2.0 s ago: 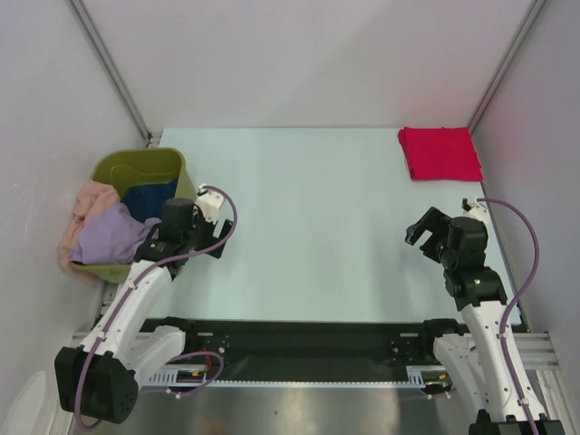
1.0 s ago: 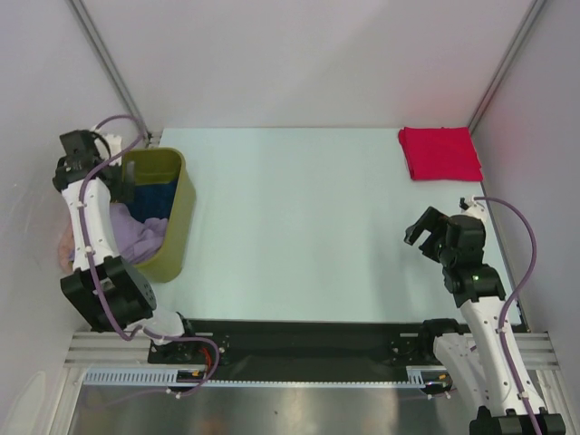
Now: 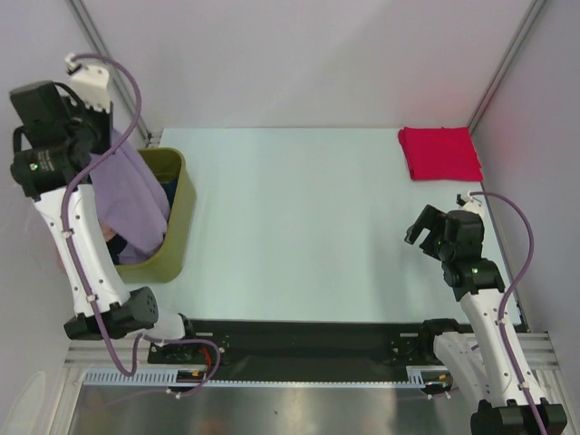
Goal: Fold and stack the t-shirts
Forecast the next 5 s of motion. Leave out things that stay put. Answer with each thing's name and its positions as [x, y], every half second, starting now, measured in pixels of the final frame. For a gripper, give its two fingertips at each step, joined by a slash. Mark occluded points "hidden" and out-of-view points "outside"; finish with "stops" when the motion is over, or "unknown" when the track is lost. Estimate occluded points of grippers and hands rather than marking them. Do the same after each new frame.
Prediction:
purple t-shirt: [127, 198] [180, 178] [280, 208] [320, 247] [303, 247] [292, 243] [292, 243] [292, 243] [292, 243] [280, 219] [269, 226]
pink t-shirt: [89, 224] [100, 221] [111, 218] stops
robot's left gripper: [108, 131]/[108, 131] [217, 105]/[217, 105] [311, 155]/[311, 155] [326, 159]/[326, 159] [239, 162]/[240, 163] [292, 182]/[306, 203] [360, 273]/[359, 298] [369, 280]/[369, 293] [368, 288]/[368, 288] [290, 141]/[290, 141] [219, 156]/[219, 156]
robot's right gripper: [410, 230]/[438, 244] [400, 215]/[427, 228] [393, 206]/[418, 217] [394, 206]/[419, 218] [394, 211]/[417, 223] [397, 235]/[416, 253] [427, 237]/[442, 260] [425, 239]/[440, 262] [424, 239]/[441, 262] [405, 233]/[422, 251] [311, 262]/[333, 259]

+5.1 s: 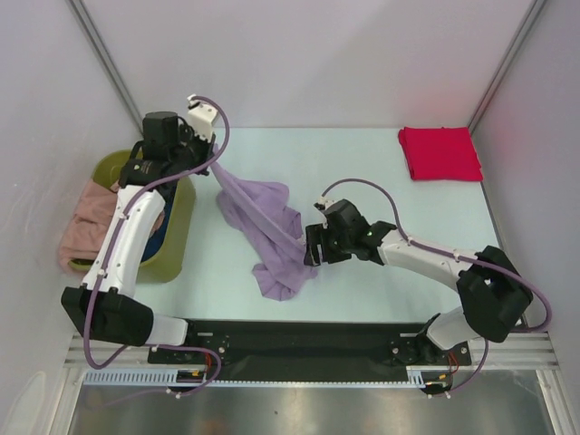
purple t-shirt: [266, 228] [263, 225] [266, 209] [286, 151] [300, 187] [297, 219] [297, 219] [297, 219] [296, 218] [301, 216] [324, 224]
robot's left gripper: [214, 156]/[214, 156] [195, 152]/[195, 152] [191, 149]/[191, 149] [184, 58]/[184, 58] [213, 179]/[213, 179] [215, 260]/[221, 267] [212, 248]/[220, 264] [193, 263]/[199, 284] [200, 267]/[200, 267] [187, 207]/[187, 207] [245, 260]/[250, 287]
robot's right gripper: [306, 262]/[325, 258] [301, 275]/[315, 268] [316, 257]/[316, 257] [393, 95]/[393, 95] [374, 217]/[374, 217] [343, 290]/[357, 287] [382, 236]/[394, 240] [386, 253]/[405, 259] [387, 253]/[387, 253] [444, 186]/[444, 186] [433, 226]/[433, 226]

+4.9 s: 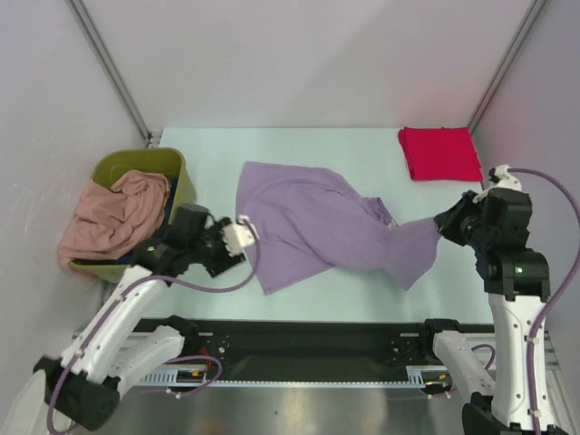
purple t-shirt: [324, 223] [324, 226] [326, 226] [356, 231] [313, 215] [313, 115] [324, 107] [315, 196] [314, 213] [314, 212] [314, 204]
robot's left gripper: [226, 242]/[234, 263] [266, 275]/[269, 299] [268, 282]/[268, 282] [205, 193]/[205, 193] [173, 100]/[173, 100] [179, 49]/[179, 49] [182, 95]/[182, 95] [202, 243]/[202, 243] [199, 260]/[199, 260] [203, 225]/[203, 225] [200, 218]/[200, 218]
robot's right gripper: [438, 216]/[438, 216] [437, 230]/[437, 230] [440, 237]/[440, 237] [490, 201]/[490, 201] [460, 92]/[460, 92] [444, 40]/[444, 40] [453, 74]/[453, 74] [413, 245]/[413, 245] [409, 257]/[409, 257] [399, 216]/[399, 216] [399, 202]/[399, 202]

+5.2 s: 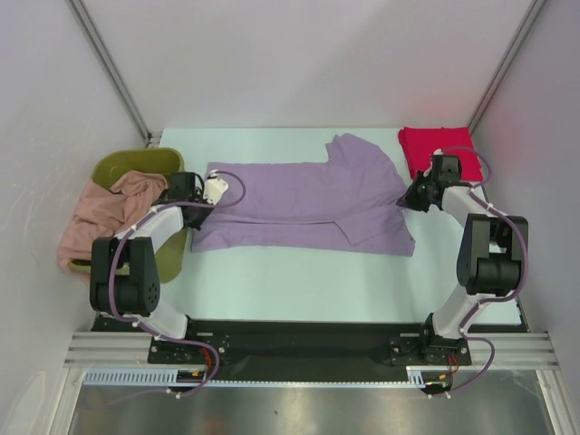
purple t-shirt: [314, 201] [314, 201] [314, 201] [314, 202] [318, 208] [323, 225] stops
robot's left gripper: [198, 219]/[198, 219] [199, 217]/[199, 217] [199, 204]/[209, 213] [197, 236]/[205, 248] [206, 243]/[206, 243] [202, 269]/[212, 288] [204, 240]/[213, 253] [211, 242]/[216, 247] [210, 239]/[217, 246] [215, 238]/[217, 240] [208, 241]/[208, 241]
robot's right gripper: [399, 203]/[399, 203] [402, 203]/[402, 204] [413, 204]/[426, 212] [403, 242]/[417, 251] [422, 254]/[422, 254] [435, 252]/[446, 265] [368, 235]/[377, 234] [355, 246]/[365, 243] [355, 243]/[356, 243] [353, 235]/[353, 235] [353, 234]/[354, 234]

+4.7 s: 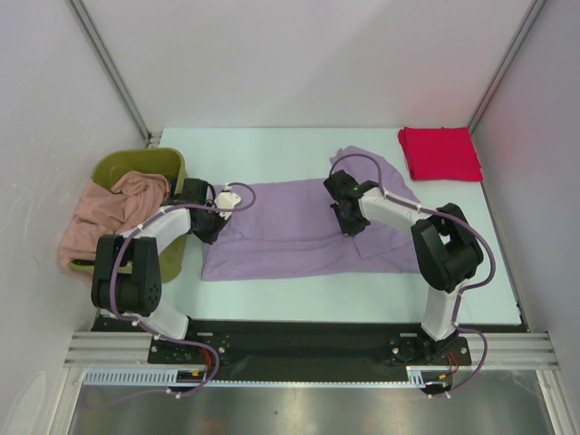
purple t-shirt: [323, 224] [323, 224] [323, 224] [323, 224] [326, 237] [327, 245] [328, 248] [328, 248] [328, 248] [328, 252] [330, 263]
robot's left gripper: [216, 239]/[216, 239] [203, 239]/[210, 245] [212, 235]/[222, 246] [218, 263]/[223, 272] [223, 283]/[223, 283] [216, 260]/[224, 282] [207, 195]/[220, 200] [205, 203]/[218, 209] [215, 212]/[217, 213] [214, 212]/[214, 212] [209, 242]/[209, 242]
robot's right gripper: [354, 234]/[354, 234] [348, 234]/[360, 231] [422, 247]/[434, 255] [427, 271]/[430, 274] [440, 275]/[440, 275] [455, 270]/[461, 294] [397, 150]/[406, 152] [376, 175]/[390, 174] [384, 177]/[387, 177] [393, 182]/[393, 182] [414, 227]/[414, 227]

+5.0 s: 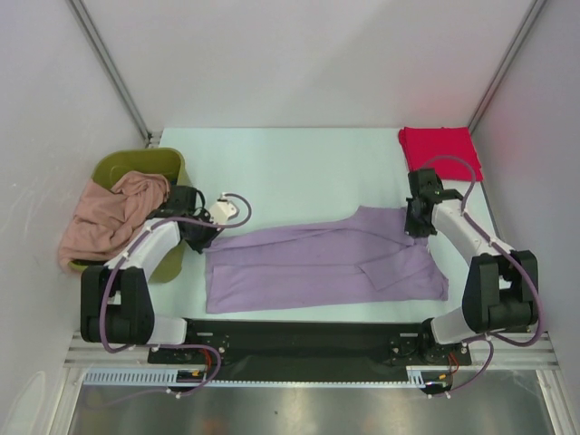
robot's left gripper: [209, 245]/[209, 245] [210, 247]/[210, 247] [211, 246]/[211, 246] [212, 244]/[212, 244] [212, 238]/[212, 238] [212, 248]/[213, 251] [215, 237]/[219, 247] [221, 254]/[221, 255] [219, 262]/[219, 262] [218, 267]/[218, 267] [212, 264]/[212, 264]
robot's right gripper: [416, 235]/[416, 235] [422, 246]/[424, 247] [406, 217]/[416, 219] [402, 214]/[405, 214] [422, 215]/[422, 215] [425, 242]/[426, 242] [372, 220]/[383, 220] [343, 250]/[351, 246] [346, 248]/[354, 243] [352, 247]/[352, 247] [359, 255]/[359, 255]

